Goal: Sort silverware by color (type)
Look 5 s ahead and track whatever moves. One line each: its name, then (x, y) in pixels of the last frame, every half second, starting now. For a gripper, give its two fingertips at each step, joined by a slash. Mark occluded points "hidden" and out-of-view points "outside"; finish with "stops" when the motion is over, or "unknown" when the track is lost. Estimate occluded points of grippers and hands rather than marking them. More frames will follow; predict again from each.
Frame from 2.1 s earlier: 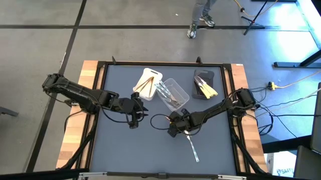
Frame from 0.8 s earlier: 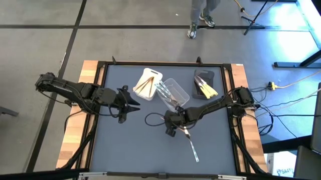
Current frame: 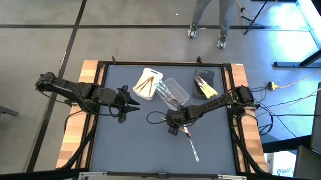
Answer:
copper knife: (176, 127) (176, 127) (176, 127) (176, 127) (176, 126) (176, 126) (176, 126) (173, 127) (166, 127) (157, 125) (150, 123)
robot's left gripper: (140, 105)/(140, 109) (140, 105)/(140, 109) (140, 105)/(140, 109) (140, 105)/(140, 109) (140, 105)/(140, 109) (140, 105)/(140, 108) (140, 105)/(140, 108) (140, 105)/(140, 108) (140, 104)/(140, 108) (132, 106)/(132, 109) (128, 111)/(130, 111)
robot's right gripper: (171, 124)/(172, 120) (170, 124)/(172, 120) (171, 126)/(173, 122) (170, 124)/(172, 120) (170, 125)/(172, 121) (170, 124)/(171, 123) (170, 125)/(170, 125) (167, 126)/(167, 126) (161, 127)/(161, 127) (153, 127)/(153, 127) (147, 127)/(146, 127)

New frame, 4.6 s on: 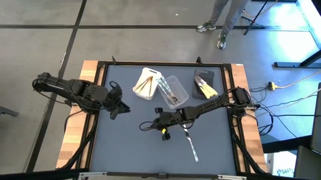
copper knife: (155, 125) (149, 123) (146, 122) stops
robot's left gripper: (130, 108)/(130, 111) (129, 111)/(131, 112) (136, 111)/(139, 111) (143, 112)/(146, 112) (144, 114)/(147, 114) (143, 117)/(146, 117) stops
robot's right gripper: (152, 127)/(152, 127) (145, 127)/(145, 126) (143, 126)/(143, 126) stops

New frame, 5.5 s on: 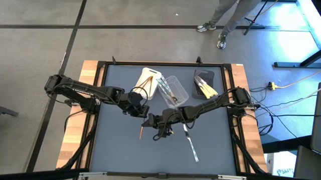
copper knife: (144, 122) (143, 121) (143, 121) (143, 121) (144, 113) (145, 100) (145, 90) (147, 89) (147, 90) (148, 89) (150, 87)
robot's left gripper: (146, 117)/(146, 117) (146, 117)/(146, 117) (146, 117)/(146, 117) (146, 117)/(146, 117) (147, 110)/(147, 110) (147, 98)/(148, 98) (147, 90)/(147, 90) (149, 90)/(150, 90) (149, 89)/(149, 89) stops
robot's right gripper: (143, 126)/(143, 126) (143, 126)/(143, 126) (143, 126)/(142, 125) (144, 126)/(141, 125) (146, 122)/(144, 120) (152, 121)/(150, 119) (151, 126)/(149, 122) stops

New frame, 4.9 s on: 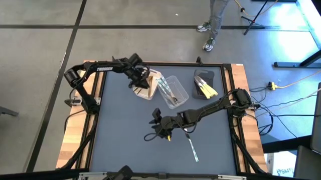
robot's left gripper: (148, 89)/(150, 88) (148, 86)/(149, 85) (145, 78)/(146, 77) (141, 77)/(142, 79) (142, 86)/(143, 89) (144, 95)/(145, 97) (148, 100)/(148, 103) (149, 101)/(150, 104) (150, 101)/(150, 104) (149, 104)/(149, 107) (149, 105)/(149, 108)
robot's right gripper: (152, 127)/(150, 123) (152, 125)/(150, 121) (161, 117)/(159, 113) (176, 108)/(175, 104) (187, 107)/(188, 102) (191, 121)/(192, 117) (193, 128)/(196, 125) (196, 141)/(198, 138) (194, 148)/(197, 145) (191, 149)/(194, 146) (190, 148)/(193, 145)

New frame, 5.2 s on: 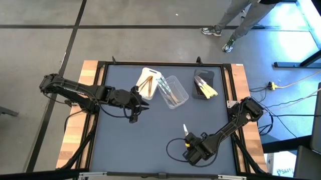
silver knife: (191, 143) (190, 143) (188, 144) (184, 141) (175, 132) (166, 123) (157, 125) (148, 130) stops
robot's left gripper: (149, 105)/(149, 108) (149, 105)/(149, 108) (149, 105)/(149, 108) (149, 105)/(149, 108) (149, 105)/(149, 107) (150, 99)/(151, 101) (150, 98)/(151, 100) (150, 104)/(151, 107) (153, 110)/(155, 113) (155, 113)/(157, 116) (156, 117)/(157, 120)
robot's right gripper: (190, 148)/(193, 145) (190, 149)/(193, 146) (191, 147)/(192, 147) (190, 146)/(190, 145) (183, 134)/(183, 134) (173, 120)/(173, 120) (157, 119)/(157, 119) (151, 125)/(150, 125) stops

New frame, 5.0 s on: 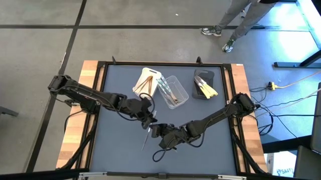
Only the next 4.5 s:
robot's left gripper: (156, 117)/(157, 120) (156, 117)/(157, 120) (156, 118)/(157, 119) (156, 118)/(157, 119) (156, 118)/(157, 119) (157, 117)/(157, 117) (157, 117)/(157, 117) (157, 116)/(157, 117) (157, 116)/(157, 117) (158, 110)/(159, 111)
robot's right gripper: (151, 125)/(151, 125) (151, 126)/(151, 126) (151, 126)/(151, 126) (151, 126)/(151, 126) (151, 126)/(151, 126) (151, 125)/(151, 125) (151, 125)/(151, 125) (151, 124)/(151, 124) (154, 122)/(150, 122) (162, 121)/(159, 119)

